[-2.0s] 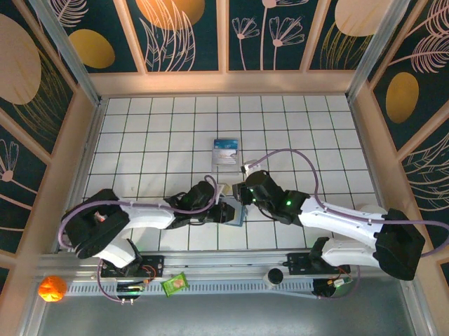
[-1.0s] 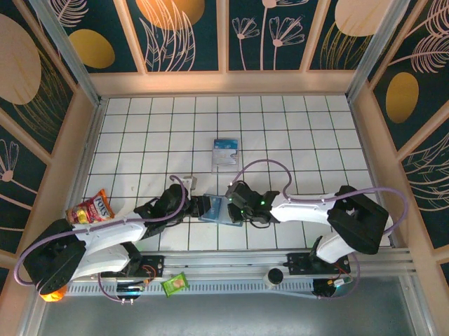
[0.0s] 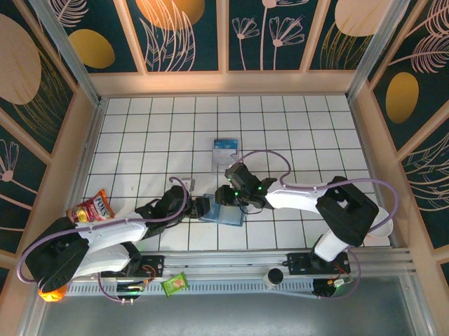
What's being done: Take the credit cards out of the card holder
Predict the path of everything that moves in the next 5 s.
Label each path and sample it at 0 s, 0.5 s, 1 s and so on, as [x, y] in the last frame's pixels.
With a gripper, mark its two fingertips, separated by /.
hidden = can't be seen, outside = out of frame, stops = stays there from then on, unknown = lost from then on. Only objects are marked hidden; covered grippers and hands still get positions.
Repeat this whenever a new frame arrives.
robot's left gripper: [195, 201]/[208, 202] [194, 203]/[206, 204] [194, 203]/[206, 203] [193, 204]/[206, 204] [192, 203]/[205, 203] [192, 203]/[204, 203] [193, 203]/[203, 203] [205, 200]/[207, 200] [212, 205]/[212, 205] [208, 208]/[208, 208] [207, 209]/[207, 209]
robot's right gripper: [218, 198]/[224, 199] [215, 202]/[221, 202] [215, 204]/[221, 205] [217, 206]/[223, 205] [214, 208]/[220, 207] [215, 208]/[221, 207] [216, 207]/[223, 206] [223, 201]/[228, 200] [224, 202]/[229, 202] [220, 205]/[225, 205] [221, 206]/[226, 206]

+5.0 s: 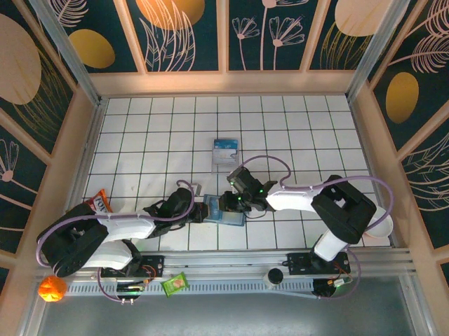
blue credit card: [215, 208] [217, 209] [220, 208] [227, 206] [227, 206] [226, 206] [229, 191] [227, 155] [236, 134] [229, 135] [225, 139]
robot's left gripper: [207, 209]/[207, 209] [208, 210]/[208, 210] [208, 210]/[208, 210] [208, 210]/[208, 210] [209, 211]/[209, 211] [209, 211]/[209, 211] [208, 209]/[213, 210] [202, 197]/[221, 199] [191, 194]/[212, 196] [181, 196]/[203, 196] [182, 194]/[204, 195]
robot's right gripper: [221, 206]/[226, 206] [222, 206]/[224, 206] [226, 206]/[226, 206] [236, 202]/[236, 202] [230, 201]/[230, 201] [229, 202]/[229, 202] [233, 189]/[233, 189] [229, 155]/[230, 155] [237, 132]/[237, 132] [230, 135]/[230, 135] [224, 137]/[224, 137]

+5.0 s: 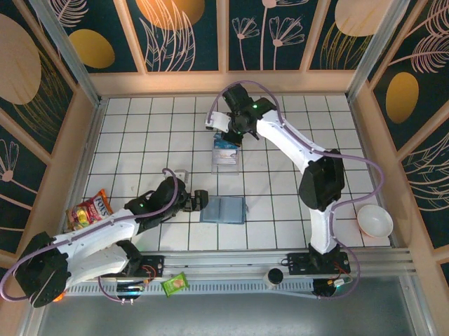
robot's left gripper: [182, 194]/[204, 195] [183, 194]/[205, 194] [183, 194]/[205, 194] [183, 194]/[205, 194] [183, 193]/[205, 194] [180, 194]/[202, 193] [174, 199]/[196, 196] [173, 201]/[194, 198] [174, 204]/[192, 201] [190, 206]/[197, 205] [184, 200]/[196, 199]
robot's right gripper: [224, 137]/[224, 137] [224, 141]/[224, 141] [227, 142]/[227, 141] [226, 144]/[226, 143] [216, 138]/[218, 129] [212, 116]/[220, 111] [215, 192]/[223, 188] [207, 212]/[214, 206] [211, 211]/[211, 210] [216, 206]/[216, 206] [208, 214]/[215, 208]

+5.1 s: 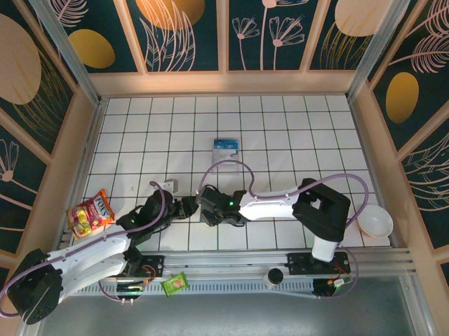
robot's left gripper: [183, 202]/[196, 200] [186, 204]/[195, 203] [197, 207]/[202, 206] [200, 208]/[207, 208] [215, 206]/[222, 206] [231, 215]/[233, 215] [212, 199]/[217, 199] [203, 205]/[209, 205] [201, 203]/[208, 203] [196, 204]/[205, 204] [195, 205]/[204, 205]
robot's right gripper: [208, 215]/[216, 209] [211, 212]/[212, 211] [214, 210]/[214, 210] [213, 207]/[220, 203] [237, 198]/[244, 196] [247, 193]/[252, 193] [233, 204]/[233, 204] [230, 216]/[231, 215] [215, 207]/[219, 206] stops

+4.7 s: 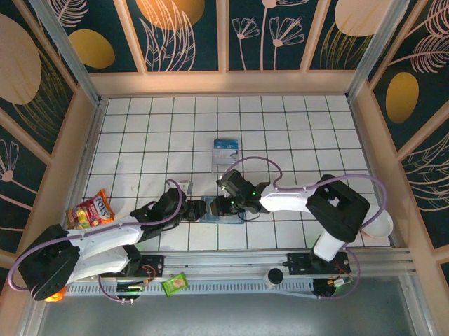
blue credit card: [211, 209] [211, 209] [212, 209] [213, 209] [214, 209] [215, 209] [215, 209] [215, 209] [216, 209] [219, 209] [224, 208]
robot's left gripper: [195, 205]/[204, 205] [194, 206]/[203, 206] [194, 205]/[203, 206] [194, 205]/[203, 205] [199, 205]/[203, 205] [208, 206]/[209, 206] stops
robot's right gripper: [213, 210]/[220, 209] [213, 211]/[220, 210] [211, 210]/[218, 209] [213, 211]/[220, 210] [216, 205]/[222, 204] [222, 204]/[227, 203] [217, 206]/[222, 206] [220, 208]/[225, 208] [220, 208]/[222, 209] [225, 208]/[225, 208] [230, 205]/[230, 205]

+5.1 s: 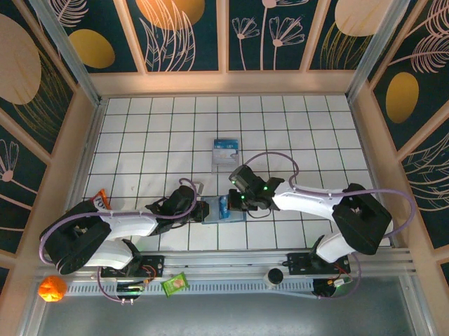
blue credit card: [225, 208] [225, 208] [226, 208] [227, 197] [223, 163] [219, 145] [223, 144] stops
robot's left gripper: [208, 208]/[208, 208] [208, 207]/[208, 207] [208, 206]/[208, 206] [209, 206]/[209, 206] [205, 204]/[215, 206] [195, 202]/[215, 203] [187, 196]/[209, 197] [184, 199]/[207, 200] stops
robot's right gripper: [230, 205]/[230, 205] [233, 204]/[233, 204] [226, 205]/[229, 205] [230, 198]/[231, 198] [225, 163]/[225, 163] [222, 144]/[222, 144] [226, 143]/[226, 143] [226, 139]/[226, 139] [228, 143]/[228, 143] [227, 147]/[227, 144] [218, 131]/[221, 123]

